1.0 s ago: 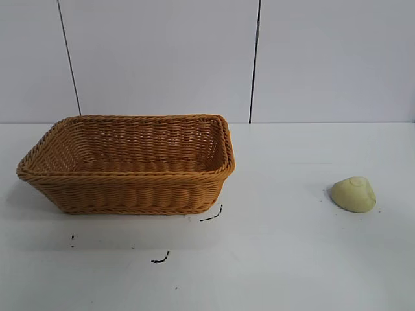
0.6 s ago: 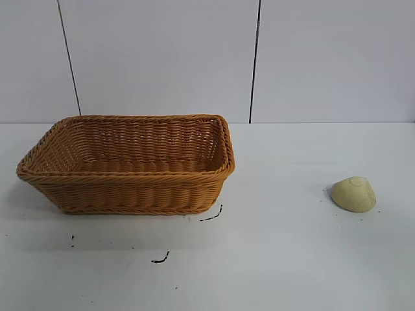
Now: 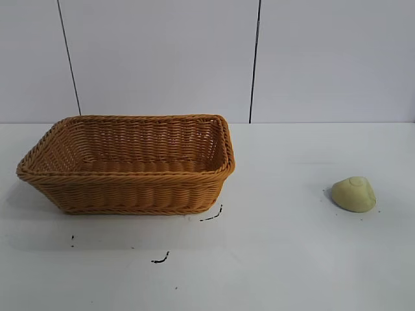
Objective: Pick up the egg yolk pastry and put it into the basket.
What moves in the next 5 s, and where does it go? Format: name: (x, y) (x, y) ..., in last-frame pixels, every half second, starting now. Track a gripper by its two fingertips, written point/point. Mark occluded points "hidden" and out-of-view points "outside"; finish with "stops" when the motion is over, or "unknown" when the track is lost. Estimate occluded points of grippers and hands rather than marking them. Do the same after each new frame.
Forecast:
pale yellow egg yolk pastry: (353, 194) (353, 194) (353, 194) (353, 194) (353, 194) (353, 194) (354, 194) (356, 181) (360, 104) (317, 60) (195, 81)
robot's right gripper: outside outside (395, 72)/outside (373, 101)/(412, 102) (351, 113)/(388, 112) (331, 157)/(364, 156) (325, 193)/(357, 192) (336, 188)/(348, 188) (343, 106)/(356, 106) (294, 61)/(307, 61) (177, 79)/(189, 78)

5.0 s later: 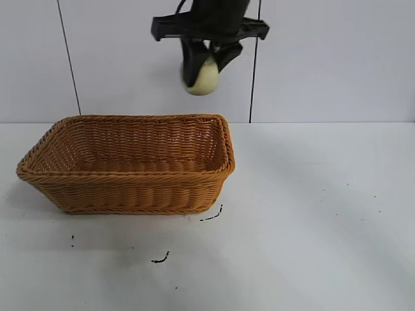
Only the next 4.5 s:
pale yellow egg yolk pastry: (200, 76) (138, 139) (139, 168) stops
robot's right gripper: (185, 75)/(197, 74) (120, 139)/(132, 136) (121, 172)/(142, 164) (122, 104)/(156, 97) (208, 58)/(238, 54) (308, 56)/(339, 54) (356, 69)/(392, 68) outside outside outside

